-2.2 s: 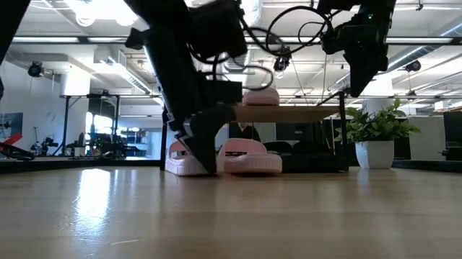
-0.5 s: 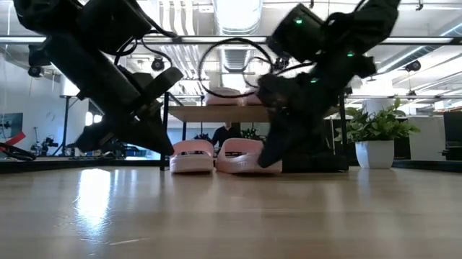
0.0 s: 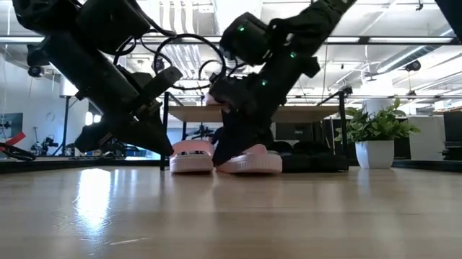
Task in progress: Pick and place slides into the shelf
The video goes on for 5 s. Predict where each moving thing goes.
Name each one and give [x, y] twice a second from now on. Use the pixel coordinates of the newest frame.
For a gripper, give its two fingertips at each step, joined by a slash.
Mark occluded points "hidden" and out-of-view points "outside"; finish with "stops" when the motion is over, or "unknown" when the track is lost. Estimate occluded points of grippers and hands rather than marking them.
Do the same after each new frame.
pink slide sandal: [248, 158] [245, 157] [239, 157] [238, 157] [233, 156] stops
robot's left gripper: [175, 154]/[175, 154] [175, 153]/[175, 153] [176, 153]/[176, 153] [195, 173]/[195, 173] [188, 172]/[188, 172] [191, 153]/[191, 153] [173, 133]/[173, 133] [172, 131]/[172, 131] [172, 136]/[172, 136] [184, 164]/[184, 164] [189, 159]/[189, 159]
robot's right gripper: [215, 162]/[215, 162] [270, 178]/[270, 178] [233, 148]/[233, 148] [265, 147]/[265, 147] [282, 148]/[282, 148] [271, 144]/[271, 144] [236, 160]/[236, 160] [219, 162]/[219, 162] [230, 134]/[230, 134] [309, 136]/[309, 136] [312, 152]/[312, 152]

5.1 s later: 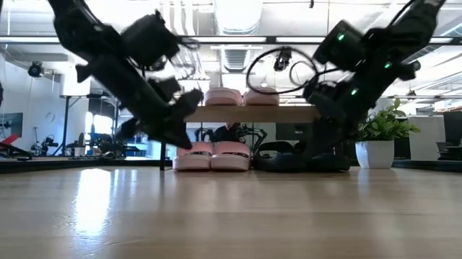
robot's left gripper: [193, 150]/[193, 150] [196, 132]/[196, 132] [196, 134]/[196, 134] [197, 133]/[197, 133] [235, 44]/[235, 44] outside [136, 31]/[136, 31] [122, 63]/[122, 63] [123, 68]/[123, 68] [125, 75]/[125, 75] [126, 79]/[126, 79]
robot's right gripper: [306, 158]/[306, 158] [277, 159]/[277, 159] [323, 171]/[323, 171] [324, 170]/[324, 170] [312, 102]/[312, 102] outside [379, 47]/[379, 47] [358, 34]/[358, 34] [360, 50]/[360, 50] [358, 66]/[358, 66] [357, 66]/[357, 66]

